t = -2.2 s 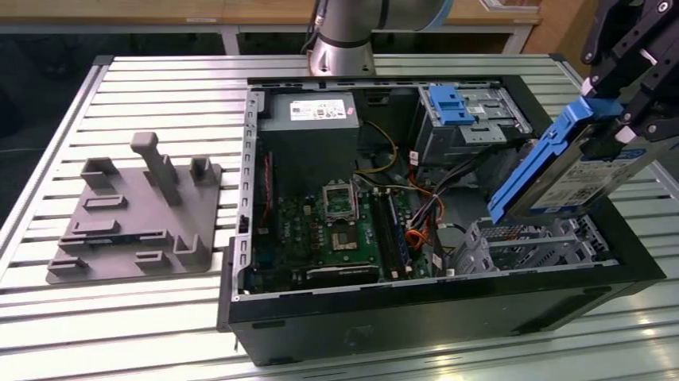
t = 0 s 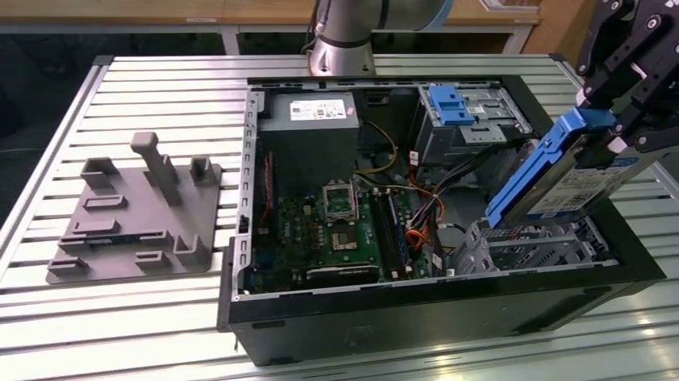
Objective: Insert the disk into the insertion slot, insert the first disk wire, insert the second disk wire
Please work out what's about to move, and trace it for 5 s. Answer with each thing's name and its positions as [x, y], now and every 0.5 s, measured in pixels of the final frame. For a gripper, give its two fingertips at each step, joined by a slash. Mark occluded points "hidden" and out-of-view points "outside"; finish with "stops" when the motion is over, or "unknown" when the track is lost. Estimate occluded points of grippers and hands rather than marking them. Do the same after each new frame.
hard disk in blue caddy: [577, 173] [575, 175] [574, 177] [572, 179] [570, 181] [569, 183] [567, 185] [565, 187] [561, 190] [558, 194] [554, 198]
gripper: [569, 136]/[585, 160] [568, 138]/[584, 162] [566, 141]/[582, 165] [564, 144]/[579, 168] [562, 146]/[577, 170] [560, 149]/[575, 173] [558, 152]/[573, 176] [555, 155]/[570, 179] [552, 159]/[567, 183] [548, 165]/[562, 188] [543, 171]/[557, 194]

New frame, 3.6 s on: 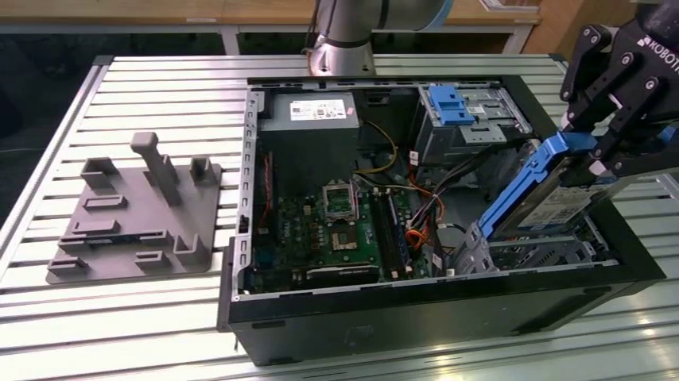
hard disk in blue caddy: [564, 187] [561, 191] [557, 195] [553, 199] [549, 203] [528, 224] [508, 244] stops
gripper: [555, 156]/[569, 180] [552, 160]/[566, 184] [547, 166]/[561, 189] [542, 173]/[556, 196] [538, 178]/[551, 202] [535, 173]/[554, 207] [535, 170]/[556, 210] stops

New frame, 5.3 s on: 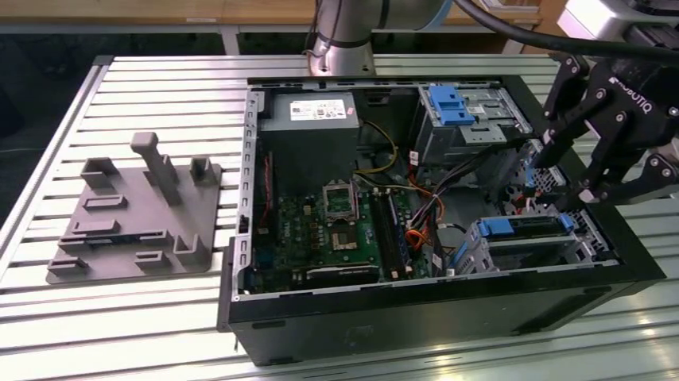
gripper: [540, 168]/[563, 206] [539, 166]/[563, 201] [546, 165]/[571, 199] [564, 165]/[590, 199] [571, 166]/[598, 199] [568, 171]/[587, 196] [565, 178]/[578, 195] [561, 181]/[574, 198] [555, 179]/[567, 195] [551, 180]/[563, 197] [548, 183]/[559, 200]

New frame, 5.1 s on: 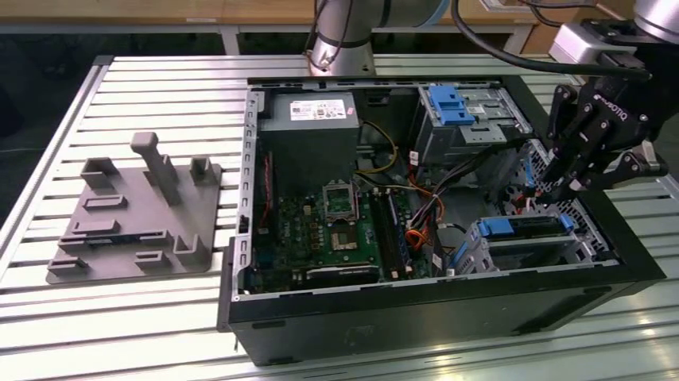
gripper: [547, 184]/[559, 200] [545, 186]/[556, 202] [543, 187]/[554, 203] [542, 188]/[553, 204] [545, 192]/[551, 201] [546, 195]/[549, 199] stops

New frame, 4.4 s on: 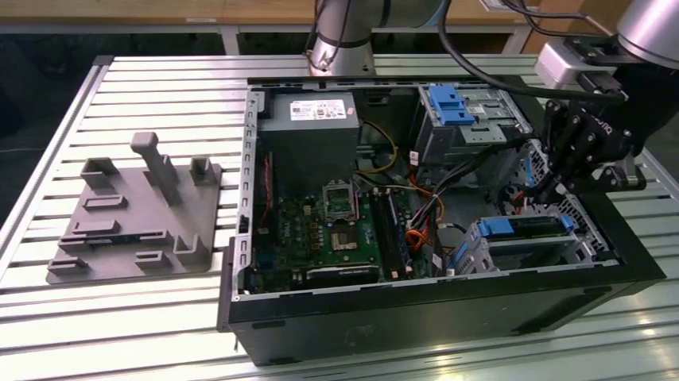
gripper: [543, 197]/[546, 202] [545, 198]/[548, 202] [548, 203]/[551, 208] [548, 207]/[551, 211] [548, 207]/[551, 211] [548, 208]/[551, 212] [547, 209]/[550, 214] [547, 211]/[549, 215] stops

